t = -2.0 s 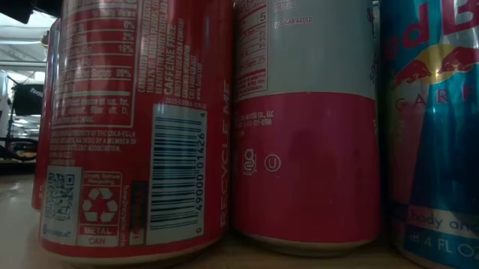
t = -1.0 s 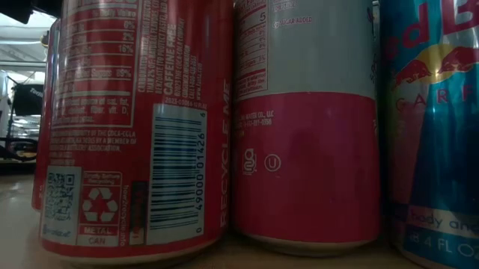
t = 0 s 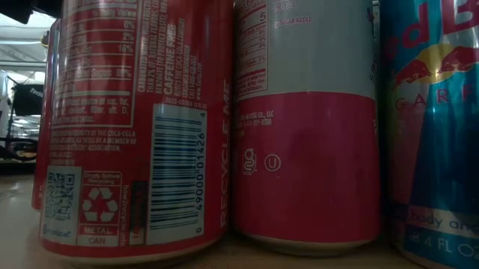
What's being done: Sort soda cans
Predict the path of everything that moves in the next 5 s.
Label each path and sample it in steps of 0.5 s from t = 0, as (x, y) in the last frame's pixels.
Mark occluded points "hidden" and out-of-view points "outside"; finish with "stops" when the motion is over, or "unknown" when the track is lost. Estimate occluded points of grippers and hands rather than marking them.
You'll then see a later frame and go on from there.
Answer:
blue Red Bull can: (436, 123) (436, 123) (436, 123) (451, 127) (453, 128) (461, 126) hidden hidden (464, 66) hidden hidden

